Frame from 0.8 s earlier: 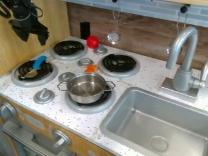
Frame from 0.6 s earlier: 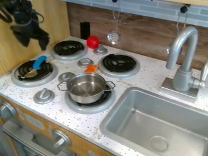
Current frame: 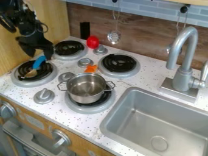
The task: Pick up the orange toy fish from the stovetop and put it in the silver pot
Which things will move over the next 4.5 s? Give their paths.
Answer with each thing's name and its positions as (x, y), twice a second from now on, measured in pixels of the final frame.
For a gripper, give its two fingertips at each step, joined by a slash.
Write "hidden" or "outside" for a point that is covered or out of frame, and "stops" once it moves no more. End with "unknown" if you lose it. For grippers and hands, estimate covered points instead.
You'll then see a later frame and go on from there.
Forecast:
orange toy fish: (88, 71) (88, 71) (88, 70) (88, 70) (86, 70) (81, 58) (82, 57) (84, 68) (86, 84) (87, 90)
black robot gripper: (32, 57)/(49, 60) (56, 65)/(71, 69) (66, 69)/(81, 71) (77, 73)/(92, 74) (78, 74)/(90, 76) (72, 65)/(82, 67) (73, 66)/(82, 69) (76, 76)/(85, 80) (74, 88)/(89, 93) (73, 77)/(90, 84)

